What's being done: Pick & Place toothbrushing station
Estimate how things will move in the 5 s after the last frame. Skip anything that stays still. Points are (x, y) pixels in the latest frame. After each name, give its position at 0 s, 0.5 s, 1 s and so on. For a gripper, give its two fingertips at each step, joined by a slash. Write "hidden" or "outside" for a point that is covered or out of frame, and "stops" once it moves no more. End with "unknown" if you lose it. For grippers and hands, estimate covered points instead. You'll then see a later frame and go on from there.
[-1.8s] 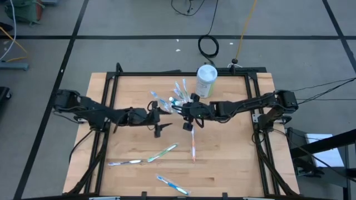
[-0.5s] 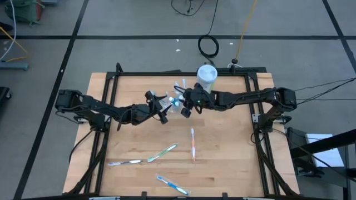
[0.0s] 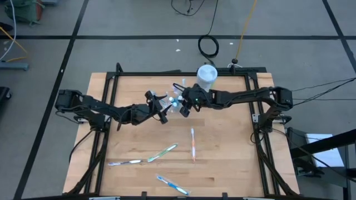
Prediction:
robot's left gripper: (167, 96)/(172, 104) (167, 97)/(172, 105) (164, 94)/(169, 101) (164, 94)/(169, 101) (164, 94)/(169, 101) (163, 95)/(168, 103) (163, 98)/(167, 106) (167, 101)/(171, 111) (173, 97)/(176, 107) (169, 84)/(174, 92) (170, 88)/(172, 91)
robot's right gripper: (179, 100)/(180, 97) (180, 100)/(182, 97) (182, 102)/(183, 99) (182, 102)/(184, 99) (181, 102)/(184, 97) (181, 106)/(184, 99) (181, 116)/(183, 110) (183, 123)/(184, 117) (185, 130)/(185, 124) stops

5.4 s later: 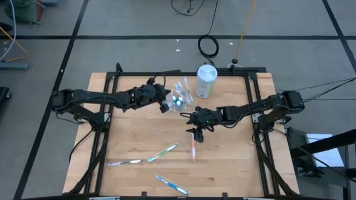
robot's left gripper: (170, 91)/(170, 91) (163, 91)/(163, 91) (157, 93)/(157, 94) (159, 92)/(161, 96) (149, 87)/(151, 91) (139, 98)/(139, 98) (146, 95)/(146, 95) (156, 98)/(156, 98) (160, 100)/(160, 101) (152, 103)/(152, 103) (152, 106)/(152, 106)
robot's right gripper: (186, 131)/(187, 124) (186, 130)/(187, 124) (186, 130)/(187, 124) (186, 130)/(187, 124) (186, 130)/(187, 124) (186, 130)/(186, 124) (185, 130)/(186, 124) (185, 130)/(186, 124) (185, 130)/(186, 124) (190, 133)/(191, 127) (195, 134)/(198, 129)

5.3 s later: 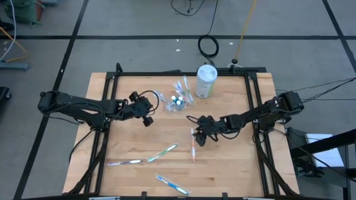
orange toothbrush: (193, 144) (193, 144) (193, 142) (193, 139) (193, 137) (192, 121) (191, 106) (191, 93) stops
robot's left gripper: (152, 105)/(153, 106) (153, 105)/(153, 106) (153, 105)/(153, 106) (153, 105)/(153, 106) (153, 105)/(153, 106) (153, 105)/(153, 106) (153, 105)/(153, 106) (153, 105)/(154, 105) (154, 104)/(154, 105) (155, 106)/(155, 107) (157, 121)/(157, 122)
robot's right gripper: (193, 134)/(195, 130) (176, 141)/(177, 134) (189, 133)/(193, 128) (190, 134)/(193, 130) (181, 129)/(182, 128) (175, 90)/(176, 89) (181, 80)/(181, 79) (192, 85)/(193, 85) (189, 90)/(192, 87) (189, 95)/(193, 90) (190, 101)/(194, 96)

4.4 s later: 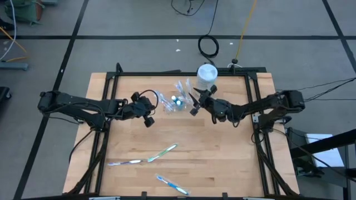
purple toothbrush: (125, 163) (125, 163) (125, 163) (125, 163) (125, 162) (128, 160) (140, 146) (152, 132) (160, 118) (164, 116) (166, 117)
robot's left gripper: (155, 106)/(155, 107) (157, 117)/(157, 117) (155, 129)/(155, 133) (133, 145)/(133, 151) (131, 157)/(129, 162) (133, 158)/(131, 162) (137, 151)/(136, 152) (152, 137)/(152, 137) (164, 120)/(163, 121) (168, 117)/(168, 117) (169, 117)/(169, 118)
robot's right gripper: (189, 93)/(193, 88) (190, 101)/(194, 95) (190, 101)/(194, 96) (190, 101)/(194, 96) (190, 101)/(194, 96) (190, 101)/(194, 96) (190, 101)/(194, 96) (184, 109)/(186, 104) (178, 121)/(178, 115) (177, 126)/(177, 119) (173, 123)/(173, 116)

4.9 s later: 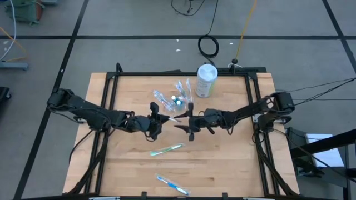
purple toothbrush: (166, 117) (167, 118) (171, 118) (179, 117) (187, 117) (194, 120) (183, 122) (179, 125) (178, 124) (177, 123) (176, 121)
robot's left gripper: (169, 117)/(169, 118) (170, 117)/(170, 117) (170, 116)/(170, 118) (163, 102)/(167, 108) (149, 102)/(152, 108) (160, 111)/(160, 115) (172, 116)/(172, 121) (170, 124)/(170, 129) (169, 123)/(169, 128) (169, 124)/(169, 127) (171, 125)/(171, 130)
robot's right gripper: (174, 125)/(174, 117) (173, 121)/(173, 118) (173, 120)/(173, 118) (175, 112)/(175, 111) (185, 115)/(186, 114) (207, 120)/(207, 119) (195, 122)/(195, 121) (190, 124)/(190, 123) (190, 124)/(190, 123) (189, 122)/(188, 120) (187, 117)/(187, 116)

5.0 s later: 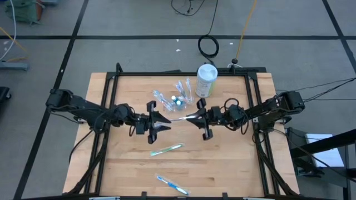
purple toothbrush: (176, 121) (176, 121) (178, 124) (178, 124) (177, 125) (177, 124) (172, 121) (167, 118) (168, 117) (169, 113) (169, 108)
robot's left gripper: (171, 125)/(171, 130) (173, 125)/(173, 131) (169, 127)/(171, 132) (170, 126)/(172, 131) (171, 128)/(172, 132) (171, 130)/(172, 131) (170, 127)/(171, 128) (164, 121)/(165, 122) (163, 119)/(163, 120) (167, 113)/(167, 113) (162, 103)/(162, 103)
robot's right gripper: (187, 117)/(187, 116) (187, 116)/(187, 115) (189, 119)/(189, 118) (188, 120)/(188, 119) (188, 120)/(188, 119) (188, 121)/(187, 119) (188, 122)/(187, 117) (195, 117)/(194, 112) (204, 112)/(203, 107) stops

